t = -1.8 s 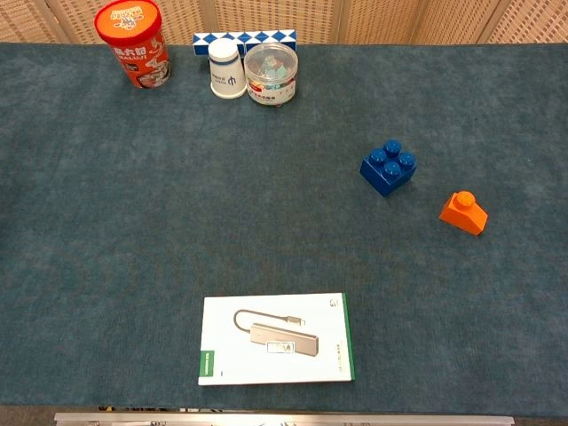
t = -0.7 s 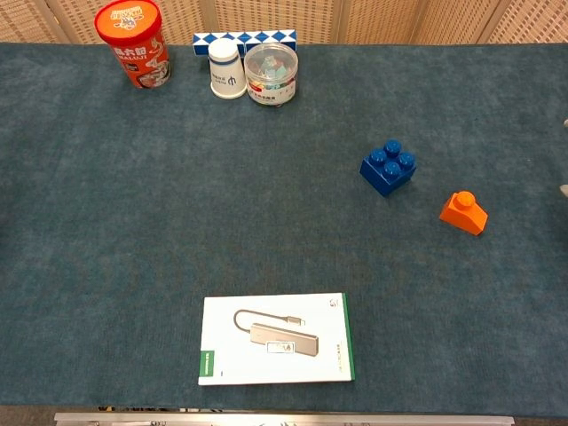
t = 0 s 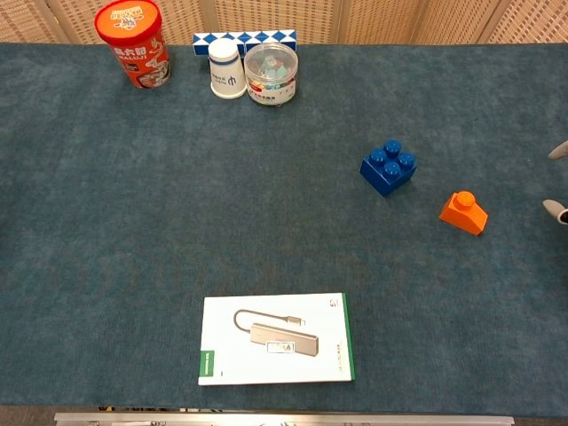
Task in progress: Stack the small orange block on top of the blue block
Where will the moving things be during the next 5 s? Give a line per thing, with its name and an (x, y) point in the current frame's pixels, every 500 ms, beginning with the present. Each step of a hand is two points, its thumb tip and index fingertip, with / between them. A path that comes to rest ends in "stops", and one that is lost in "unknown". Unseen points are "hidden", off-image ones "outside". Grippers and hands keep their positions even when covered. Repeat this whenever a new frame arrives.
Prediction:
small orange block: (463, 213) (463, 213) (463, 213) (463, 213) (463, 213) (470, 208) (475, 205) (476, 205) (476, 205) (474, 202) (473, 197)
five-fingered robot hand: (544, 202)/(549, 157) (501, 214)/(501, 166) (478, 219)/(485, 130) (470, 220)/(477, 132) (462, 220)/(468, 135) (472, 216)/(479, 134) (494, 211)/(501, 127) (502, 213)/(498, 157) (480, 217)/(471, 177) (468, 213)/(460, 187) (469, 207)/(462, 183)

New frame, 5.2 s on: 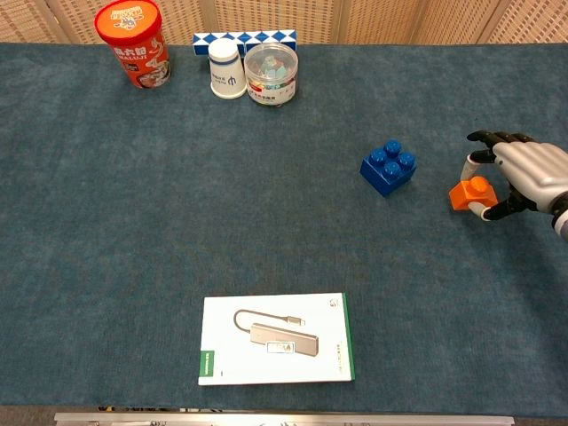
small orange block: (473, 194) (473, 147) (443, 120) (420, 117) (402, 128) (389, 139) (386, 143) (389, 145) (389, 148) stops
five-fingered robot hand: (470, 204)/(463, 181) (471, 159)/(461, 133) (441, 130)/(426, 107) (421, 127)/(403, 107) (405, 136)/(387, 119) (392, 148)/(374, 132) (388, 151)/(370, 136) (391, 153)/(373, 138) (392, 154)/(370, 134) (394, 150)/(359, 117) (432, 132)/(394, 84)

